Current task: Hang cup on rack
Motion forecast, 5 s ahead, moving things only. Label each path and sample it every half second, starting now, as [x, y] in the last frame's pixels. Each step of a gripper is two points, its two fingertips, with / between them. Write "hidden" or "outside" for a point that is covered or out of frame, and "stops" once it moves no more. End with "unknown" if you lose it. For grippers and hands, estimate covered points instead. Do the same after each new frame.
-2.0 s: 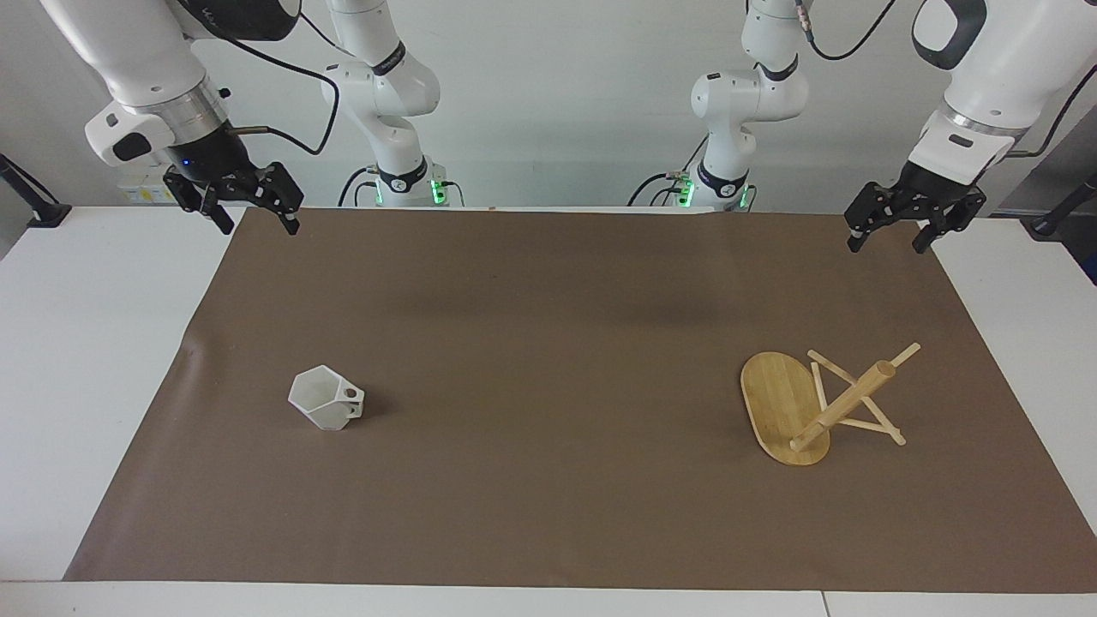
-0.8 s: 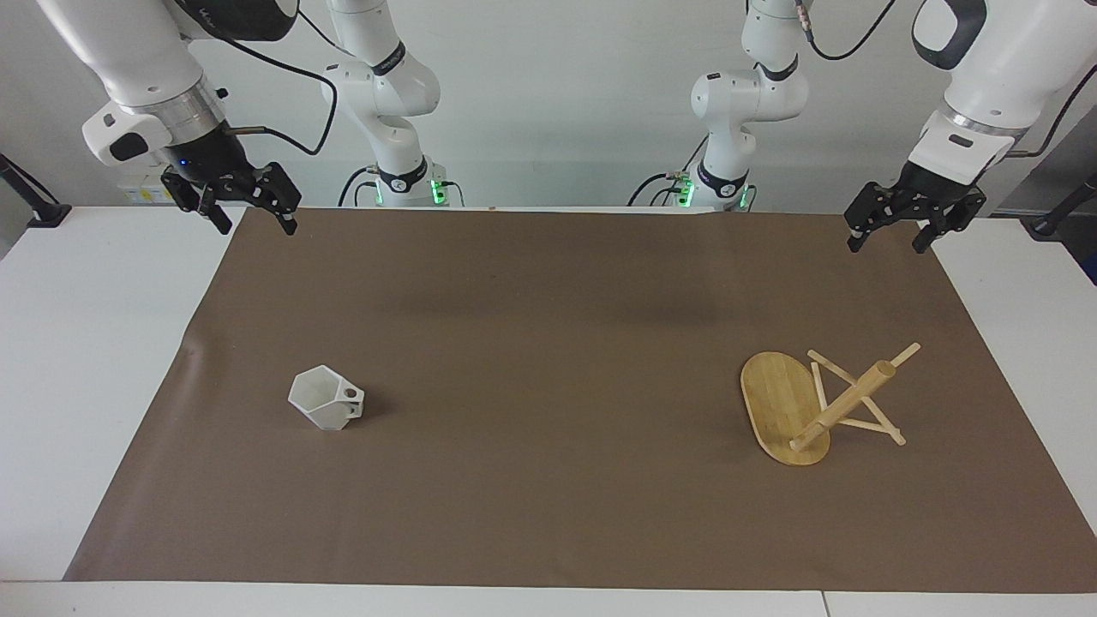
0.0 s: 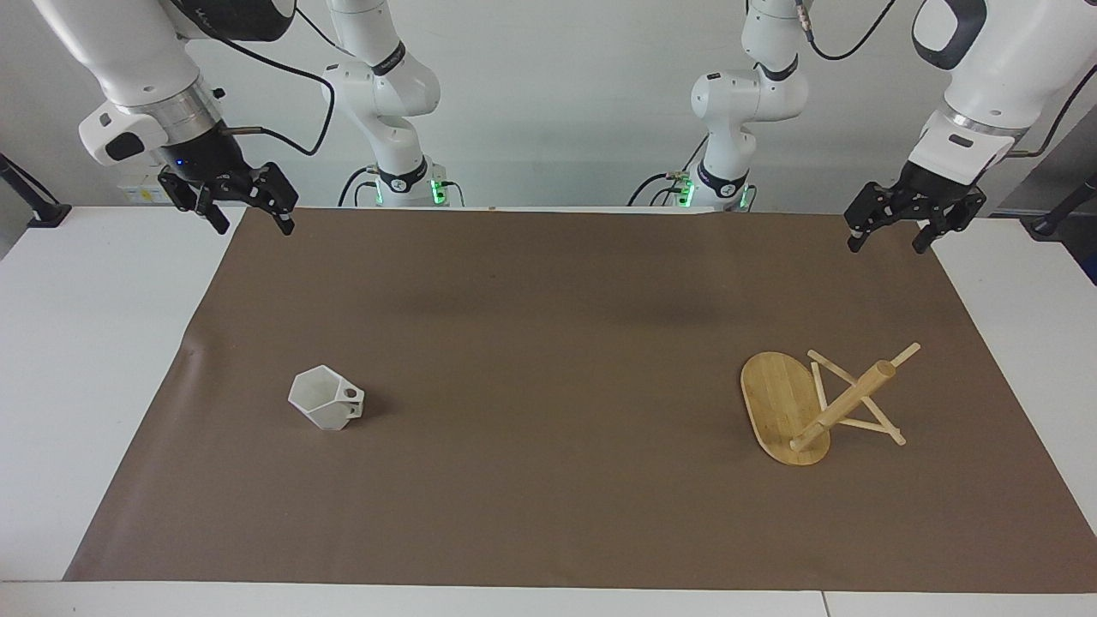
robot's right gripper: [227, 230]/[287, 230] [227, 230]/[287, 231] [227, 230]/[287, 231] [224, 239]/[285, 240] [231, 259]/[290, 261] [236, 290]/[293, 290] [233, 323]/[287, 327] [238, 341]/[290, 345] [242, 363]/[294, 368] [256, 378]/[307, 383] [266, 389]/[314, 394]

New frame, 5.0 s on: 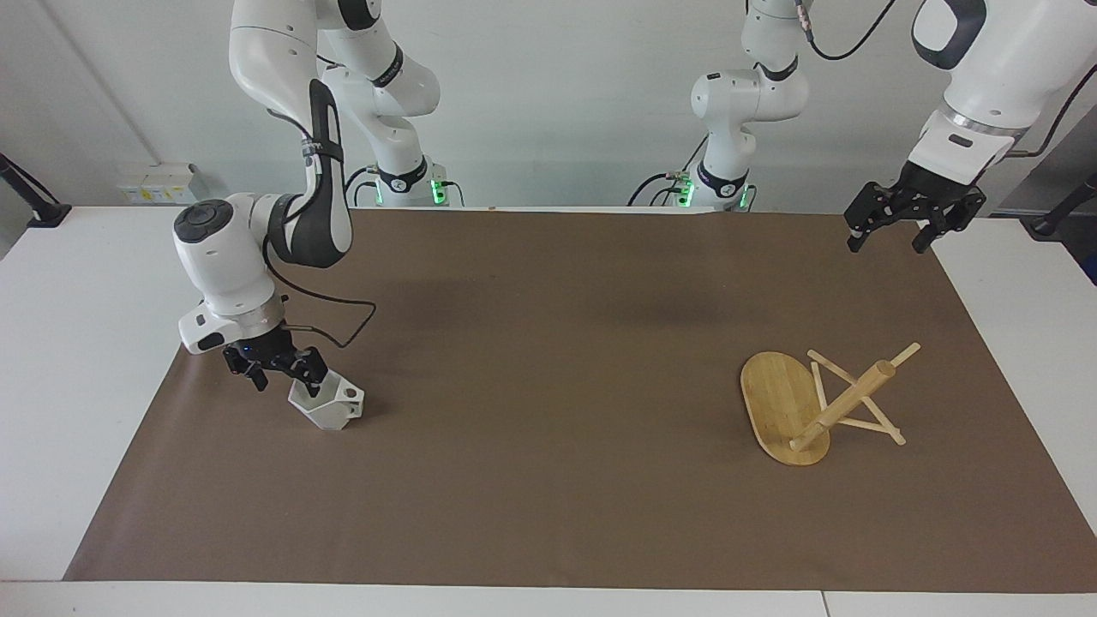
white hexagonal cup: [326, 398] [326, 398] [322, 398] [318, 397] [317, 392] [307, 374] [286, 357] [283, 323] [282, 296] [286, 269] [318, 253]
robot's left gripper: [856, 247]/[917, 247] [856, 247]/[917, 247] [856, 247]/[917, 247] [856, 247]/[917, 247] [856, 247]/[917, 247] [856, 247]/[917, 247] [859, 247]/[919, 246] [846, 238]/[897, 227] [800, 227]/[833, 203] [765, 239]/[774, 203] [763, 263]/[753, 221]
robot's right gripper: [266, 389]/[314, 394] [270, 392]/[312, 396] [284, 396]/[302, 398] [292, 396]/[295, 396] [292, 391]/[294, 391] [282, 371]/[284, 371] [257, 354]/[260, 354] [254, 321]/[256, 321] [252, 293]/[254, 293] [257, 267]/[259, 268] [285, 252]/[288, 252]

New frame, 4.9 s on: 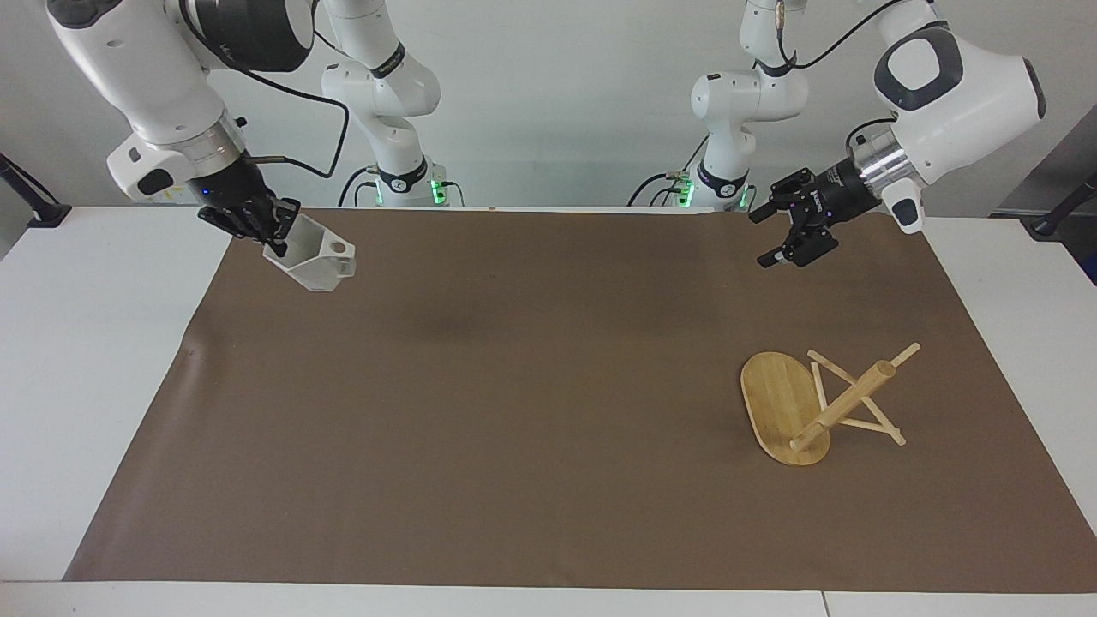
white hexagonal cup: [310, 254] [375, 247] [468, 245] [546, 230] [619, 219] [651, 212] [659, 206] stops
robot's left gripper: [762, 261]/[753, 220] [761, 271]/[747, 227] [744, 280]/[725, 232] [735, 282]/[715, 234] [690, 282]/[673, 233] [691, 277]/[677, 227] [722, 282]/[706, 233] [714, 271]/[705, 221] [695, 253]/[689, 203] [677, 243]/[674, 194] [675, 243]/[671, 198]
robot's right gripper: [277, 252]/[279, 252] [342, 248]/[345, 248] [435, 248]/[437, 248] [512, 236]/[514, 235] [601, 220]/[603, 219] [620, 215]/[623, 214] [632, 208]/[634, 207] stops

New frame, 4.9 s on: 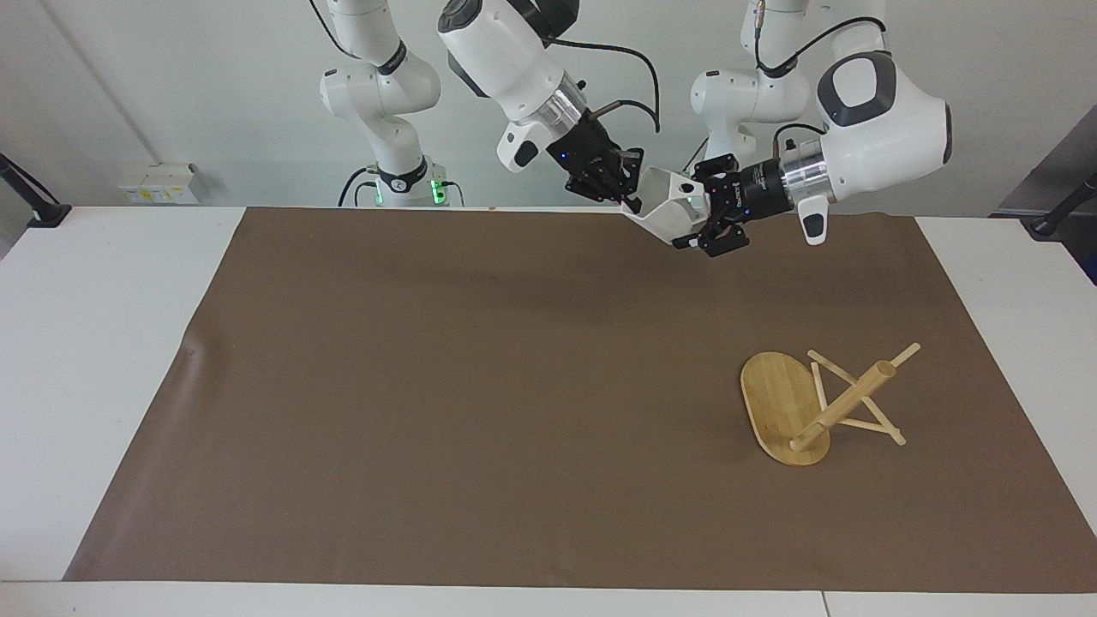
white hexagonal cup: [665, 206] [669, 200] [672, 197] [680, 218] [697, 256] [717, 300] [740, 328] [763, 347] [769, 360] [771, 369] [771, 372]
robot's left gripper: [675, 243]/[671, 197] [677, 238]/[672, 203] [678, 234]/[673, 199] [692, 252]/[683, 216] [714, 281]/[698, 246] [741, 319]/[715, 288] [762, 340]/[730, 313] [786, 355]/[749, 331] [787, 366]/[749, 343] [787, 373]/[748, 352] [787, 374]/[749, 353]
robot's right gripper: [636, 210]/[638, 209] [638, 205]/[640, 205] [624, 213]/[649, 206] [609, 212]/[658, 198] [606, 214]/[654, 201] [581, 234]/[630, 216] [540, 260]/[590, 239] [479, 290]/[533, 268] [411, 311]/[467, 285] [344, 306]/[402, 278] [298, 287]/[357, 260]

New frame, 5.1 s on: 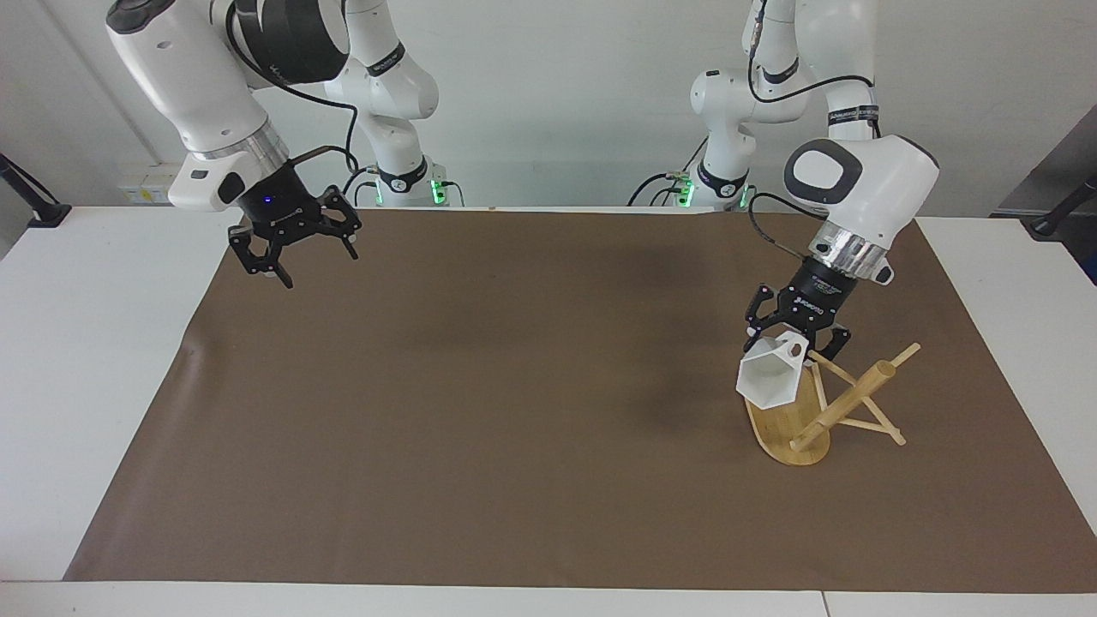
white hexagonal cup: [771, 372] [777, 372] [797, 374] [805, 378] [812, 382] [816, 391] stops
robot's left gripper: [788, 374]/[750, 353] [794, 374]/[755, 352] [808, 375]/[769, 355] [814, 378]/[775, 360] [820, 382]/[779, 365] [834, 382]/[779, 361] [840, 376]/[784, 350] [896, 348]/[836, 319] [929, 326]/[871, 293] [911, 321]/[888, 286] [879, 301]/[902, 278]
robot's right gripper: [293, 284]/[353, 258] [258, 274]/[318, 253] [234, 268]/[297, 257] [230, 262]/[292, 262] stops

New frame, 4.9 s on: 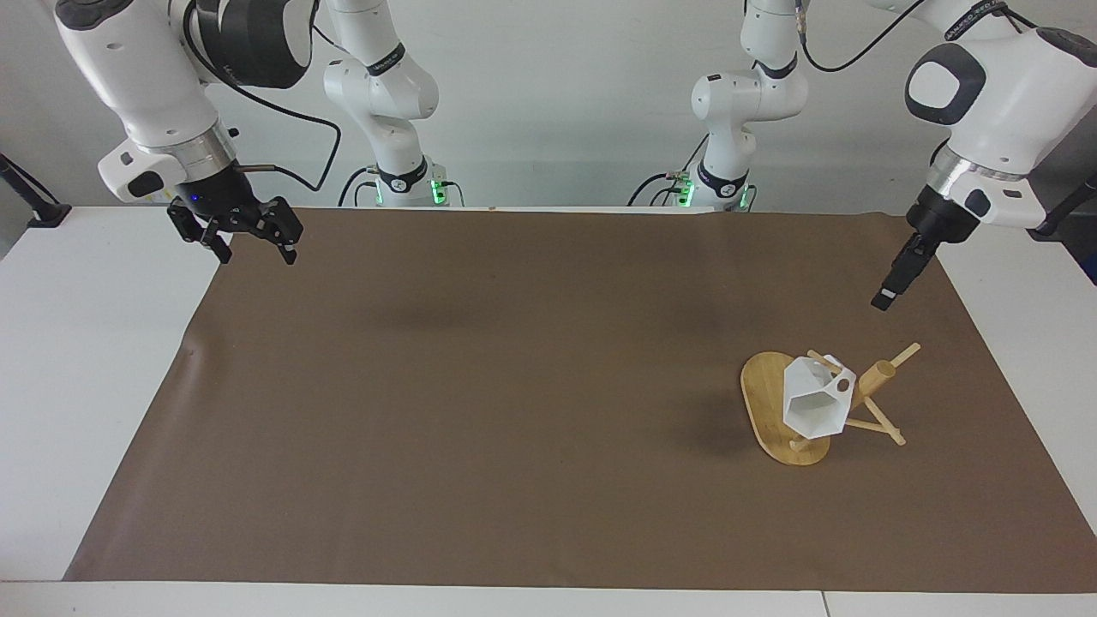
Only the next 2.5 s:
robot's left gripper: [881, 304]/[898, 280] [867, 273]/[920, 268] [864, 239]/[925, 237] [861, 237]/[922, 236] [857, 237]/[917, 236] [840, 232]/[899, 233]

